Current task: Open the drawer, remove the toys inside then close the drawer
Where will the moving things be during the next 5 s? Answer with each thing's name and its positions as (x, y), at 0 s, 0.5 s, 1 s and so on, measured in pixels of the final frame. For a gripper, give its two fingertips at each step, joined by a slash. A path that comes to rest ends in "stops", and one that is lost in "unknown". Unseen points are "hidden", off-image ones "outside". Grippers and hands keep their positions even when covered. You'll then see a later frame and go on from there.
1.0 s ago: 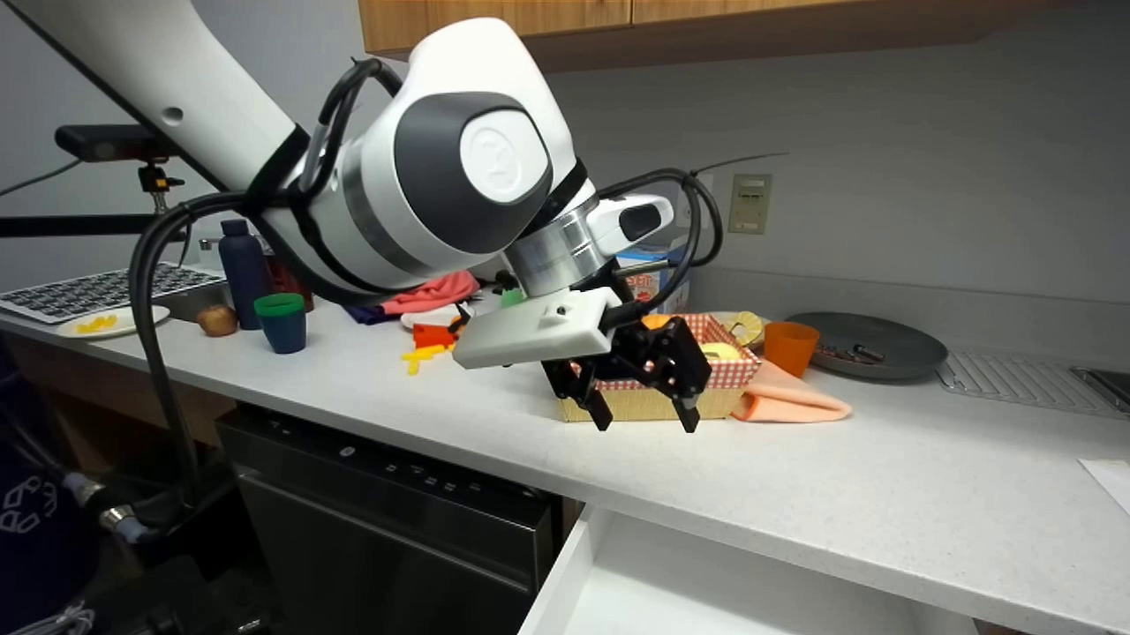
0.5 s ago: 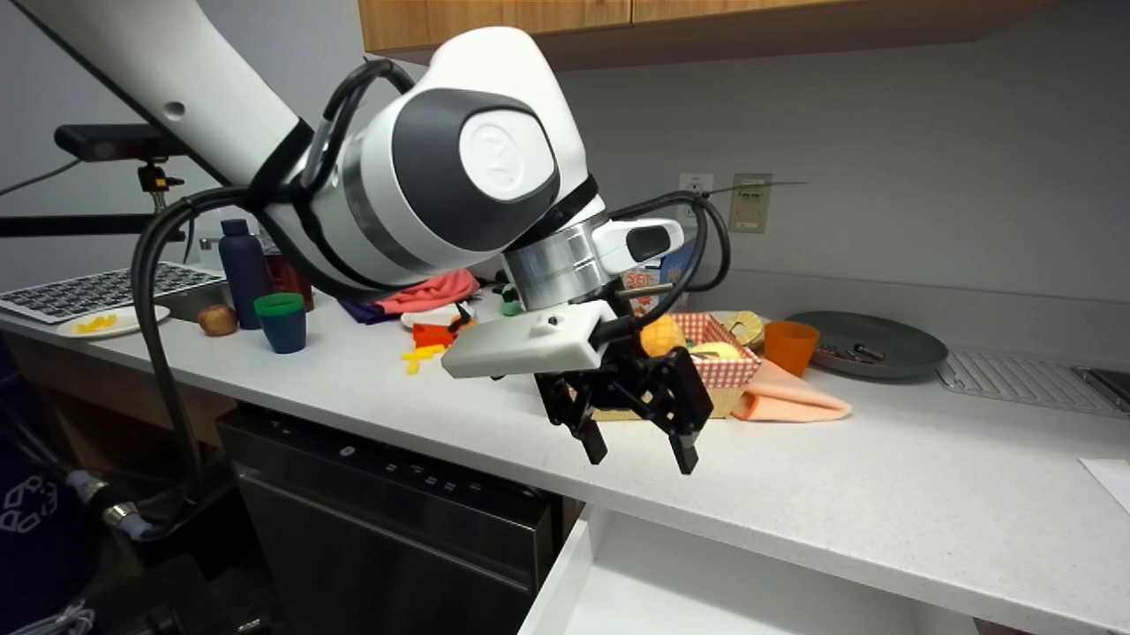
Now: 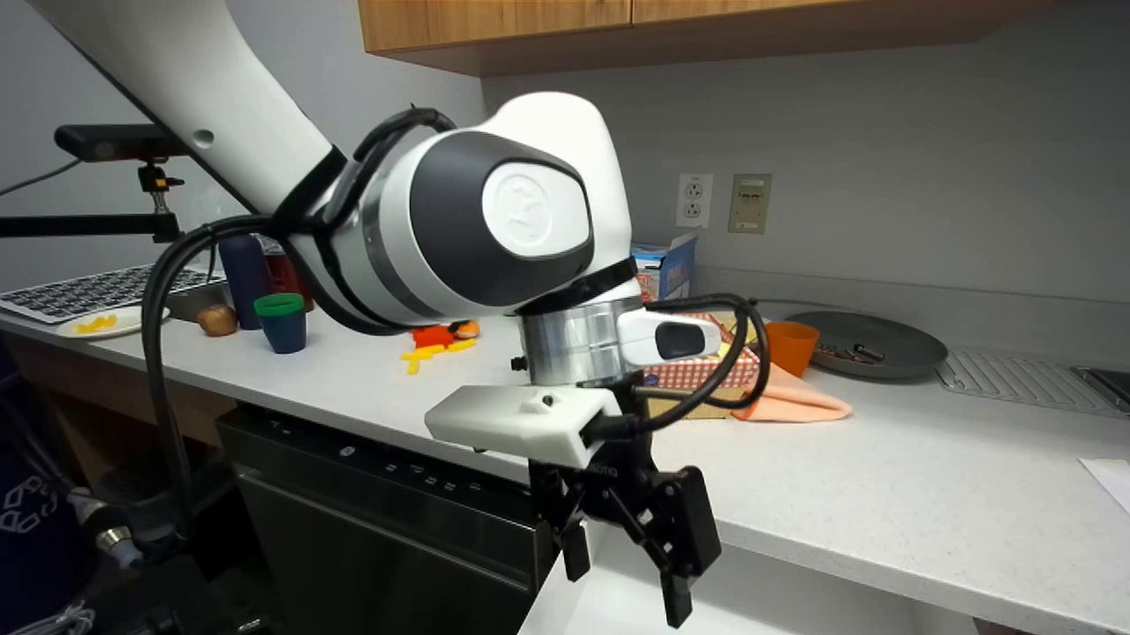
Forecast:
gripper: (682, 609)/(587, 573) outside outside outside outside outside (689, 547)/(607, 530) (700, 538)/(617, 523) (709, 505)/(619, 494) (674, 402)/(587, 404) (624, 343)/(543, 353)

